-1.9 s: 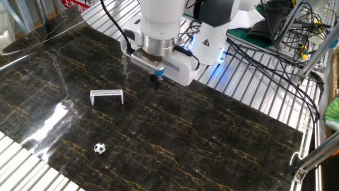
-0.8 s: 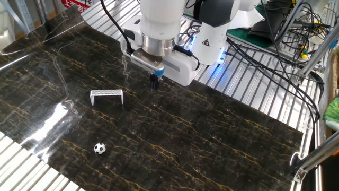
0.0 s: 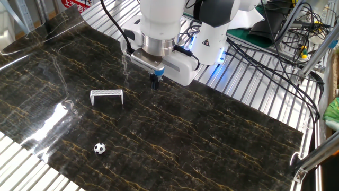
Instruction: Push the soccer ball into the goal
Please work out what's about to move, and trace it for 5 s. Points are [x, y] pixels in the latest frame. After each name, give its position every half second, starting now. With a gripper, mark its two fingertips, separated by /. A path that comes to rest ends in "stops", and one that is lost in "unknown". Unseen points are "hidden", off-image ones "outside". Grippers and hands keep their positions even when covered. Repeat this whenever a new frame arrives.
gripper: [155, 87]/[155, 87] [155, 87]/[155, 87] [155, 87]/[155, 87] [155, 87]/[155, 87] [156, 86]/[156, 86] [156, 88]/[156, 88] [156, 90]/[156, 90] [155, 97]/[155, 97] [147, 103]/[147, 103] [146, 103]/[146, 103] [138, 113]/[138, 113]

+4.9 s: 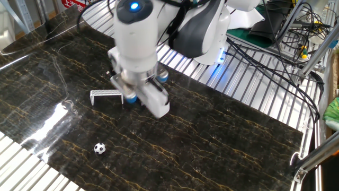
gripper: [142, 109]/[142, 109] [130, 120]/[130, 120] [122, 128]/[122, 128] [117, 135]/[117, 135] [109, 145]/[109, 145] [110, 145]/[110, 145] [110, 145]/[110, 145] [107, 156]/[107, 156] [102, 161]/[102, 161] [99, 161]/[99, 161] [99, 162]/[99, 162]

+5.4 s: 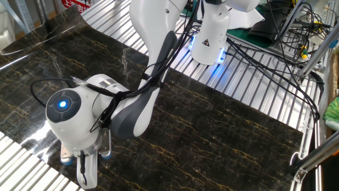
gripper: [98, 163]/[98, 163] [98, 162]/[98, 162] [96, 163]/[96, 163] [100, 159]/[100, 159] [101, 157]/[101, 157] [97, 158]/[97, 158] [98, 156]/[98, 156] [100, 151]/[100, 151] [101, 151]/[101, 151] [104, 154]/[104, 154] [106, 152]/[106, 152]

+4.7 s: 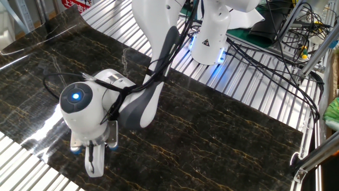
gripper: [104, 154]/[104, 154] [105, 152]/[105, 152] [103, 153]/[103, 153] [100, 153]/[100, 153] [101, 152]/[101, 152] [101, 152]/[101, 152] [101, 152]/[101, 152] [100, 140]/[99, 164] [97, 140]/[95, 164] stops

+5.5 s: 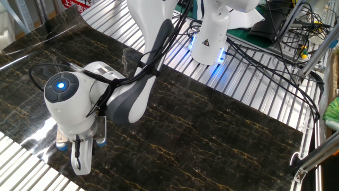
gripper: [95, 147]/[94, 158] [89, 154]/[89, 154] [77, 160]/[77, 160] [76, 160]/[76, 160] [75, 159]/[75, 159] [74, 154]/[74, 154] [78, 153]/[78, 153] [81, 152]/[81, 152] [89, 143]/[89, 143] [92, 143]/[92, 143] [102, 137]/[102, 137]

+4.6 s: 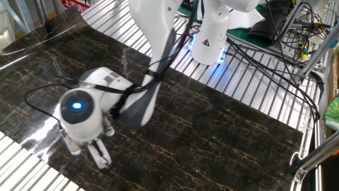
gripper: [92, 143]/[92, 143] [103, 137]/[103, 137] [109, 129]/[109, 129] [92, 129]/[92, 129] [83, 131]/[83, 131] [86, 129]/[86, 129] [88, 125]/[88, 125] [91, 122]/[91, 122] [87, 124]/[87, 124] [91, 121]/[91, 121] [91, 122]/[91, 122]

